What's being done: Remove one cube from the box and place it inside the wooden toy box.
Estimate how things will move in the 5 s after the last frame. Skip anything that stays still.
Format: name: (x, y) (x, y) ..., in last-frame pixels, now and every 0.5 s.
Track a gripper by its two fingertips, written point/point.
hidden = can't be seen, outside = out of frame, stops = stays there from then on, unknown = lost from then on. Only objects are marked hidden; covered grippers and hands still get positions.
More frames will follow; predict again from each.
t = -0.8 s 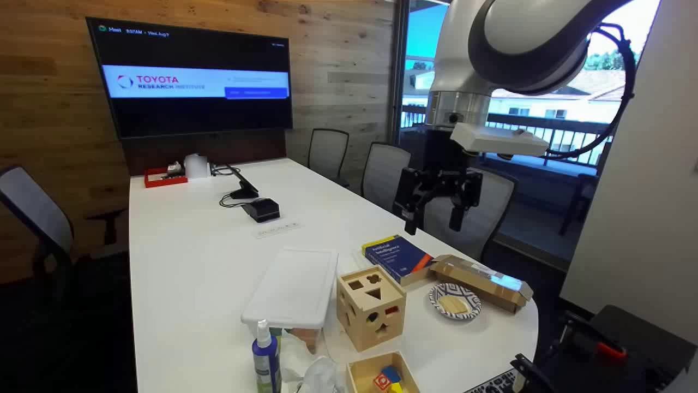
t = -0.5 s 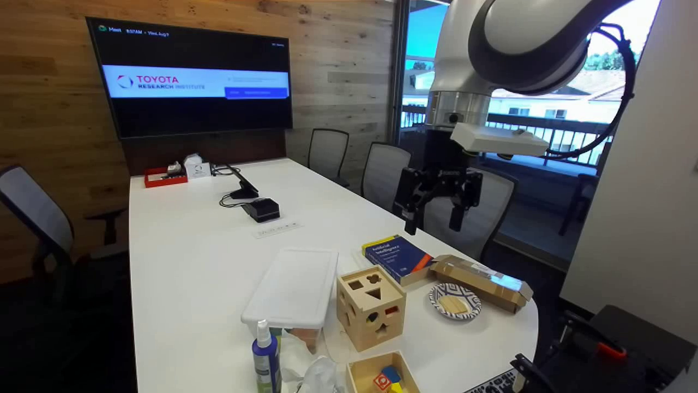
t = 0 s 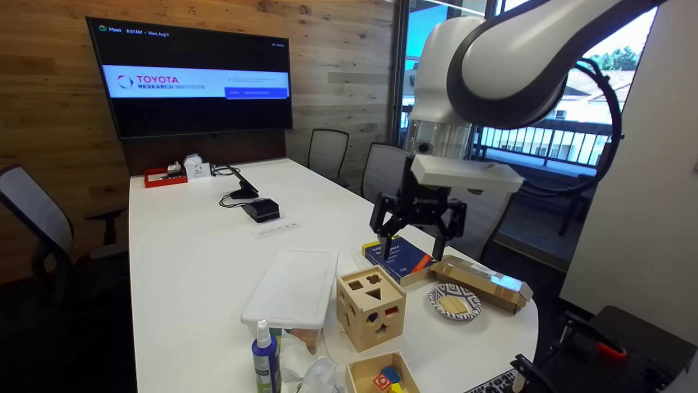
red and white alphabet cube: (382, 383) (382, 383) (382, 383) (382, 383) (382, 383) (382, 383) (382, 383) (382, 383) (382, 378) (373, 349) (372, 285)
gripper: (433, 256)/(385, 255) (413, 322)/(362, 312) (396, 360)/(353, 343) outside/(351, 375) outside/(362, 378) (405, 391)/(368, 368) (402, 390)/(365, 368) outside/(367, 373) (389, 389)/(376, 381) (378, 365)/(365, 359) (378, 280)/(365, 279)

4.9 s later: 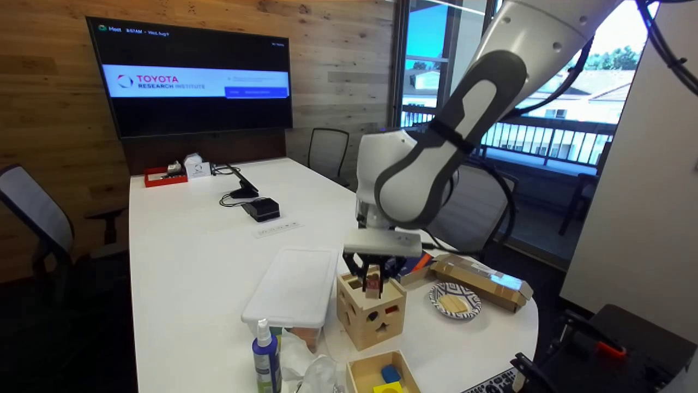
red and white alphabet cube: (373, 287) (364, 271) (359, 263) (359, 266) (359, 269) (359, 274) (359, 275) (356, 280) (358, 282) (359, 283) hidden
gripper: (378, 292)/(364, 290) (370, 248)/(359, 250) (360, 272)/(352, 277) (360, 276)/(352, 282) (360, 271)/(352, 276) (362, 275)/(353, 279) (362, 275)/(353, 279) (360, 278)/(351, 281) (361, 280)/(351, 283) (364, 281)/(351, 285) (368, 272)/(339, 278)

